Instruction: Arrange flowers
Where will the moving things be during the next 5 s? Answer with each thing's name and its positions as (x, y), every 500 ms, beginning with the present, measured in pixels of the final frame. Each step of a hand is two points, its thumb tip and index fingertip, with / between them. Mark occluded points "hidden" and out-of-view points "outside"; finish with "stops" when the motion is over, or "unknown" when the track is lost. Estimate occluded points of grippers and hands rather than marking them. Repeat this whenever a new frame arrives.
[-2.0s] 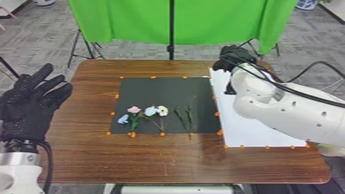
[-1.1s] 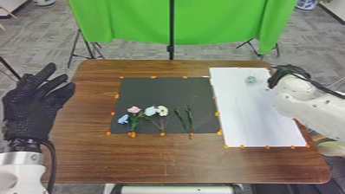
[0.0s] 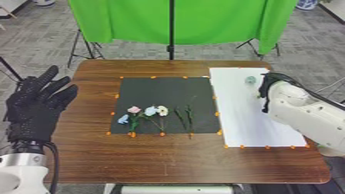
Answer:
white flower head: (264, 95) (259, 91) (226, 61) (177, 79) (174, 90) (173, 97) (174, 99) (175, 100) stops
right hand: (268, 99)/(262, 95) (263, 95)/(257, 88) (231, 66)/(226, 61) (182, 84)/(178, 78) (179, 95)/(174, 88) (178, 101)/(173, 95) (178, 103)/(174, 97) (179, 104)/(174, 98) (179, 105)/(175, 99) (182, 104)/(176, 97) (194, 97)/(186, 90)

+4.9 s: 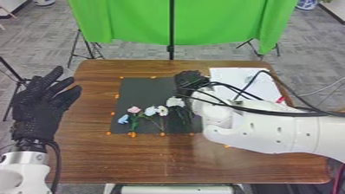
grey-blue flower head: (250, 81) hidden hidden hidden hidden hidden (218, 77) (193, 90) (191, 99) (192, 103) (191, 105)
left hand: (64, 107)/(80, 87) (66, 105)/(82, 85) (66, 104)/(82, 84) (66, 103)/(82, 82) (68, 103)/(84, 82) (69, 103)/(85, 82) (70, 103)/(86, 82) stops
right hand: (187, 102)/(178, 94) (225, 75)/(214, 71) (241, 82)/(231, 80) (257, 88)/(247, 89) (247, 85)/(239, 83) (237, 82)/(230, 77) (223, 82)/(218, 75) (197, 94)/(193, 87) (195, 103)/(191, 97) (195, 107)/(191, 101) (194, 108)/(190, 102)

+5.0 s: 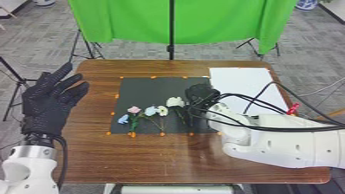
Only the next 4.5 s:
left hand: (71, 104)/(87, 84) (71, 105)/(87, 86) (66, 107)/(83, 88) (61, 109)/(77, 89) (57, 110)/(73, 91) (56, 114)/(72, 96) stops
right hand: (194, 108)/(190, 102) (195, 109)/(188, 102) (204, 92)/(191, 85) (224, 83)/(209, 77) (241, 90)/(228, 85) (247, 99)/(234, 95) (247, 101)/(235, 97) (246, 101)/(233, 97) stops

